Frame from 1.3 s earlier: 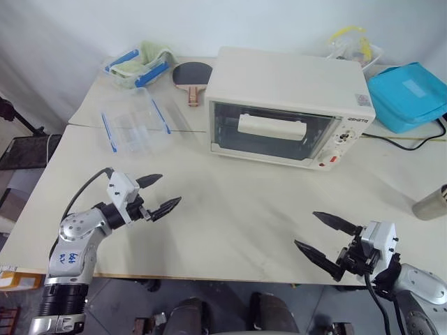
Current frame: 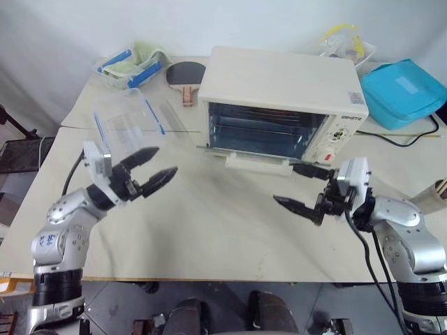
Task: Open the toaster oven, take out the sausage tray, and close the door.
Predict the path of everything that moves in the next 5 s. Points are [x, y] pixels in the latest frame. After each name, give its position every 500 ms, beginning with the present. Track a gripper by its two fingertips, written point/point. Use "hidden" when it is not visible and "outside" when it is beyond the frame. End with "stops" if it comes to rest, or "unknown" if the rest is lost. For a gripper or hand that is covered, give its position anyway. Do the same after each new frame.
glass oven door with white handle: [260, 155] [262, 161] [259, 173] [257, 186] [256, 186] [253, 186] [254, 185] [256, 184] stops
metal baking tray: hidden hidden hidden hidden hidden hidden hidden hidden [267, 170] [261, 171] [251, 168]
red skewered sausages: hidden hidden hidden hidden hidden hidden hidden hidden [285, 179] [279, 178] [271, 171]
left gripper: [159, 147]/[177, 167] [211, 129]/[215, 135] [220, 151]/[222, 154] [213, 175]/[217, 180] [185, 172]/[200, 188] [188, 145]/[208, 163] [204, 120]/[222, 138] [202, 131]/[218, 143] [200, 142]/[214, 147] [214, 154]/[216, 157] [215, 159]/[215, 163]
right gripper: [288, 165]/[273, 196] [287, 173]/[270, 206] [310, 169]/[286, 200] [318, 158]/[286, 183] [273, 127]/[258, 139] [262, 113]/[261, 121] [261, 123]/[260, 129] [261, 148]/[262, 156] [261, 173]/[263, 182] [256, 185]/[259, 193] [248, 183]/[251, 190]

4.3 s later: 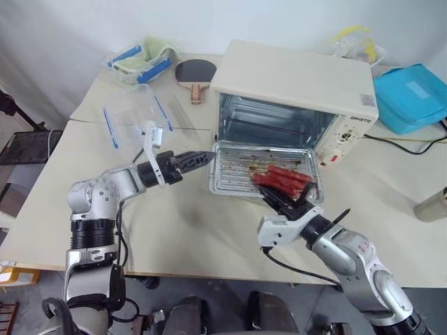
glass oven door with white handle: [258, 181] [258, 181] [258, 181] [258, 181] [258, 181] [259, 177] [270, 142] [273, 138] [276, 134] [276, 130] [267, 128]
metal baking tray: [265, 172] [255, 169] [241, 169] [211, 174] [168, 186] [141, 177] [139, 174] [183, 186] [227, 198] [261, 208] [254, 210]
red skewered sausages: [283, 180] [274, 174] [262, 169] [233, 170] [191, 174] [161, 162] [159, 159] [203, 179] [247, 199] [282, 215] [277, 218]
left gripper: [213, 152]/[216, 154] [215, 157]/[215, 161] [211, 163]/[209, 168] [185, 174]/[184, 179] [147, 192]/[146, 198] [123, 191]/[125, 197] [122, 188]/[124, 195] [164, 191]/[163, 196] [205, 193]/[203, 198] [235, 195]/[231, 199] [217, 195]/[215, 198]
right gripper: [259, 186]/[262, 195] [251, 184]/[254, 191] [248, 182]/[250, 191] [261, 183]/[258, 201] [306, 202]/[306, 205] [302, 210]/[302, 212] [307, 168]/[306, 171] [332, 189]/[322, 203] [356, 210]/[338, 234] [374, 224]/[350, 258] [368, 216]/[346, 251]

